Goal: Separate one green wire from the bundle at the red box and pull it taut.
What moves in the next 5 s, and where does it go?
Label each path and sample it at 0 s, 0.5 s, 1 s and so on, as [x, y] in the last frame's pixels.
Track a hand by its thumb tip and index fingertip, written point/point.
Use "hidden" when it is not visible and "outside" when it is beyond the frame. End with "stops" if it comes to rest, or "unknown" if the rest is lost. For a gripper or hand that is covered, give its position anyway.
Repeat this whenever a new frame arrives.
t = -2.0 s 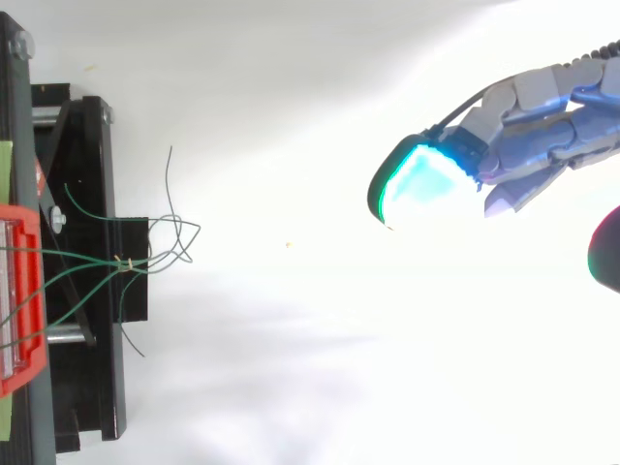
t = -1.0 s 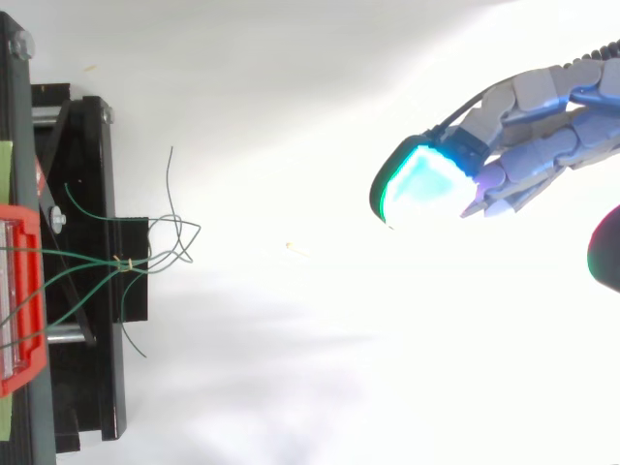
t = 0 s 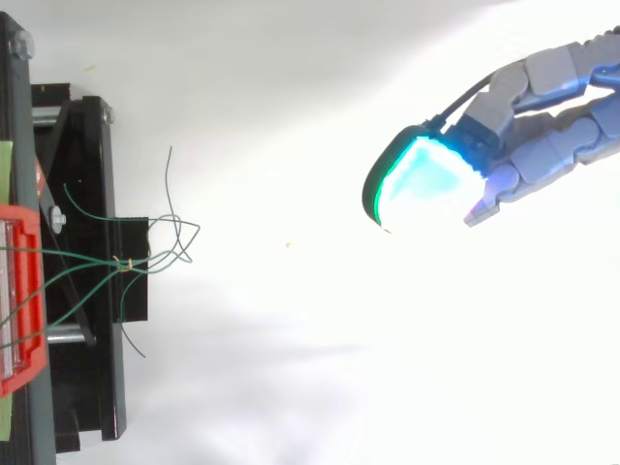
five-fingered robot hand: [618, 266]/[394, 240] [566, 261]/[360, 225] [514, 256]/[326, 210] [463, 260]/[294, 203] [426, 283]/[280, 224] [371, 255]/[256, 199] [314, 244]/[215, 194] [273, 232]/[193, 192] [251, 227]/[174, 179] [218, 223]/[143, 175] [184, 263]/[109, 218]

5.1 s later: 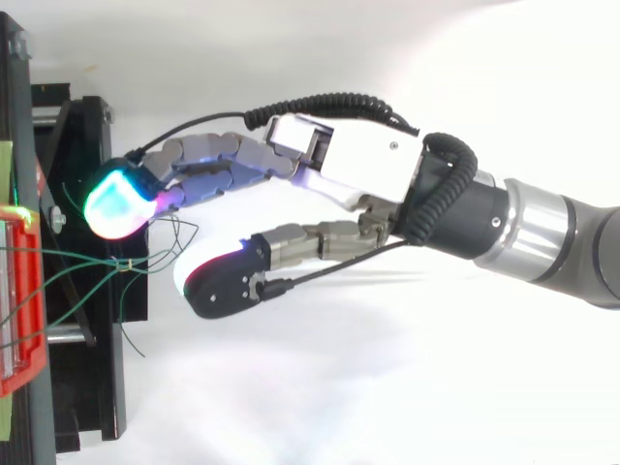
green wire: [122, 256] [116, 261] [121, 267] [136, 273] [142, 276] [135, 274] [131, 273] [137, 273] [147, 263] [146, 252] [146, 250]
green wire bundle: [108, 264] [108, 274] [116, 283] [127, 292] [131, 298] [125, 298] [119, 300] [123, 302] [128, 293] [122, 280] [125, 283]
five-fingered robot hand: [176, 281]/[102, 235] [175, 328]/[101, 268] [174, 340]/[115, 289] [166, 332]/[135, 306] [158, 321]/[141, 318] [147, 309]/[129, 320] [133, 308]/[118, 322] [139, 328]/[121, 322] [158, 322]/[138, 311] [155, 269]/[148, 293] [159, 294]/[148, 292]

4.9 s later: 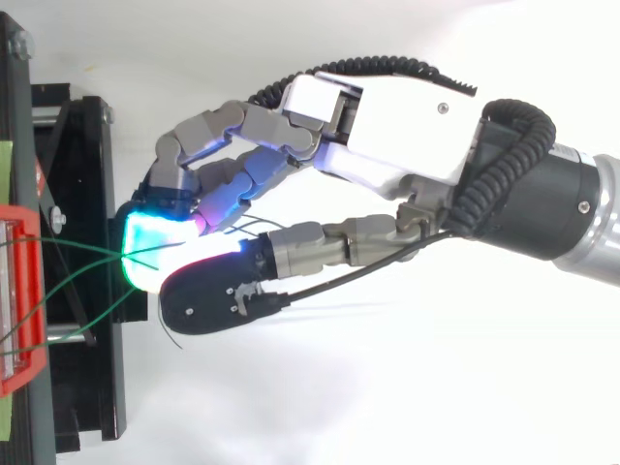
green wire: [146, 251] [147, 247] [147, 240] [149, 221] [150, 199] [149, 182] [150, 180] [150, 185] [155, 192] [161, 199] [165, 212]
green wire bundle: [125, 283] [126, 284] [126, 280] [120, 281] [110, 295] [110, 294] [112, 289] [115, 296] [111, 294] [106, 291] [105, 292]
five-fingered robot hand: [157, 291]/[148, 293] [163, 304]/[148, 289] [178, 319]/[148, 282] [185, 298]/[157, 263] [171, 225]/[164, 235] [159, 176]/[162, 216] [158, 181]/[167, 215] [153, 168]/[169, 218] [157, 180]/[171, 223] [160, 192]/[173, 228] [165, 211]/[176, 238]

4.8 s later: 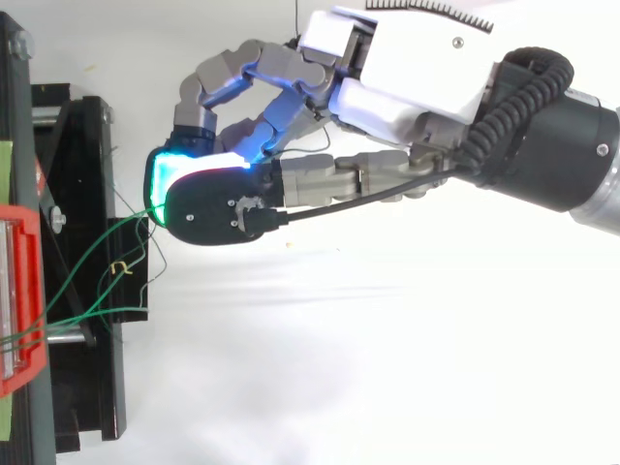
green wire: [164, 203] [166, 224] [164, 242] [163, 252] [166, 257] [170, 262] [173, 266] stops
green wire bundle: [104, 290] [108, 297] [108, 298] [109, 298] [111, 298] [113, 295] [115, 293] [116, 299] stops
five-fingered robot hand: [162, 199]/[174, 232] [171, 228]/[179, 248] [176, 260]/[182, 267] [176, 278]/[184, 280] [185, 283]/[194, 284] [202, 285]/[209, 286] [219, 287]/[224, 289] stops

